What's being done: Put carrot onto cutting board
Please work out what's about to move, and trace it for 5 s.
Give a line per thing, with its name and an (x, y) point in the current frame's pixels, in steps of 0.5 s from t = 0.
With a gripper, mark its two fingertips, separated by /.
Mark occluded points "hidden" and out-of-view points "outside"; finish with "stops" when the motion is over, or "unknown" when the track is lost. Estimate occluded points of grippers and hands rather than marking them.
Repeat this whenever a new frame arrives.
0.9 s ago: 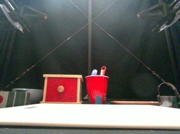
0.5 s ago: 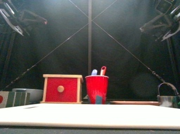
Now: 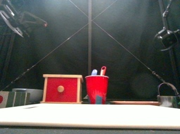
orange toy carrot: hidden hidden hidden hidden (132, 86) (117, 96) (109, 100) (111, 100) (112, 100) (111, 100) (109, 100)
left gripper: (46, 24)/(46, 26) (46, 25)/(46, 27) (45, 28)/(44, 30) (44, 29)/(43, 30) (44, 29)/(43, 31) (43, 30)/(43, 32) (44, 32)/(43, 34) stops
right gripper: outside outside outside outside (117, 85)/(136, 85) (103, 95)/(125, 97) (95, 100)/(119, 103) (97, 97)/(121, 101) (103, 82)/(121, 88) (109, 60)/(118, 68) (113, 41)/(116, 52)

